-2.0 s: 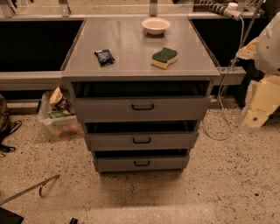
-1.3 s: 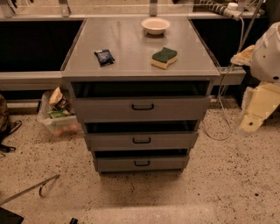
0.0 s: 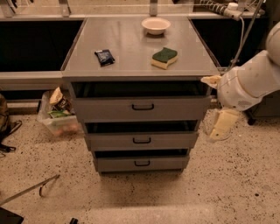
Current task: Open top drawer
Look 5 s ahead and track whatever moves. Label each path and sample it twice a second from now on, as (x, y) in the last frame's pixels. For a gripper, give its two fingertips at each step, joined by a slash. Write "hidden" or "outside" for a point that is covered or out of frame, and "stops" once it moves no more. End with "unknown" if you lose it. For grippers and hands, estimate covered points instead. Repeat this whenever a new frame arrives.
robot gripper: (201, 80)/(211, 141) (189, 85)/(197, 140) (179, 90)/(186, 140) (175, 94)/(183, 142) (170, 97)/(178, 144) (163, 101)/(172, 144) (157, 104)/(166, 145) (154, 89)/(163, 133) (152, 82)/(161, 126) (150, 86)/(161, 123) (149, 95)/(161, 125)

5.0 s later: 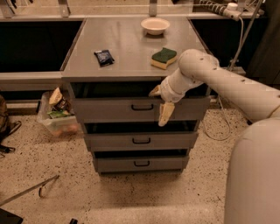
robot gripper: (149, 95)/(161, 125) (150, 94)/(163, 132) (151, 96)/(165, 137) (152, 100)/(167, 142) (154, 104)/(169, 147) (151, 101)/(166, 143) (150, 95)/(164, 139) (150, 96)/(164, 139) (150, 96)/(164, 140) (147, 94)/(162, 138) (148, 90)/(163, 134)

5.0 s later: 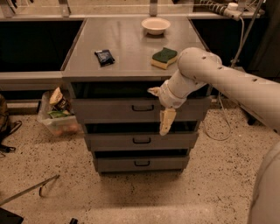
grey top drawer: (141, 88) (141, 88) (141, 88) (141, 89) (142, 94) (142, 94) (142, 95) (142, 98) (142, 101) (142, 103) (143, 106)
robot gripper: (148, 90)/(163, 134) (150, 93)/(164, 136) (151, 94)/(164, 136) (152, 96)/(165, 138) (151, 102)/(166, 145) (151, 102)/(166, 146) (150, 103)/(166, 147) (151, 108)/(168, 152) (152, 113)/(170, 158) (153, 117)/(171, 162) (154, 121)/(172, 167)

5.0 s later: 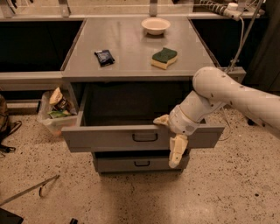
grey top drawer: (143, 106) (143, 107) (143, 108) (143, 108) (143, 111) (143, 114) (143, 115) (143, 119) (143, 119) (144, 124) (144, 126)
robot gripper: (154, 121)/(172, 167) (152, 123)/(171, 169) (153, 124)/(172, 170) (153, 124)/(173, 170) (155, 128)/(175, 175) (157, 132)/(176, 179) (156, 133)/(176, 182) (157, 141)/(180, 189) (156, 142)/(181, 192) (156, 149)/(183, 200) (154, 154)/(184, 207)

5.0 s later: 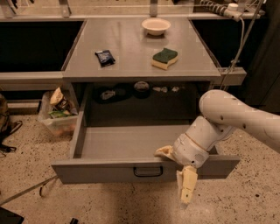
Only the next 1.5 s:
grey top drawer: (144, 126) (144, 133) (145, 140) (145, 140)
robot gripper: (154, 154)/(184, 207) (155, 162)/(186, 215) (153, 172)/(187, 222) (151, 175)/(187, 222)

